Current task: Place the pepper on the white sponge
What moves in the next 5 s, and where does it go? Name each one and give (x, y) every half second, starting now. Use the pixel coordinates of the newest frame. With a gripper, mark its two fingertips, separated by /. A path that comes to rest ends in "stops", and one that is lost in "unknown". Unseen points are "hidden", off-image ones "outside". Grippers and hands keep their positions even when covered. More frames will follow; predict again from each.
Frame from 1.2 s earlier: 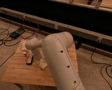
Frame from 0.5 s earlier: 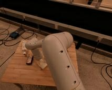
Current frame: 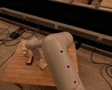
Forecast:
red pepper: hidden hidden hidden hidden hidden (61, 53) (61, 53) (61, 53) (61, 53) (60, 53) (58, 52)
robot's right gripper: (39, 68)/(45, 62) (39, 68)/(45, 62) (40, 67)/(46, 61) (44, 59)/(50, 54) (52, 54)/(59, 51) (58, 53)/(64, 51) (57, 54)/(64, 52) (56, 56)/(63, 54) (57, 56)/(63, 55) (58, 55)/(61, 55) (58, 55)/(58, 54)

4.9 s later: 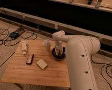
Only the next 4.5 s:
red pepper: (59, 52) (55, 53) (52, 56) (50, 56) (48, 59) (45, 61) (43, 62) (43, 62) (43, 62) (42, 62)
dark bowl: (59, 53) (59, 53) (56, 54) stops
robot's right gripper: (58, 55)/(59, 55) (54, 56)/(55, 55) (51, 58)/(51, 58) (49, 58)/(50, 57) (47, 60)/(47, 60) (44, 62)/(44, 62) (42, 63)/(42, 63) (41, 63)/(42, 63) (39, 66)/(43, 61) (37, 67)/(44, 59)

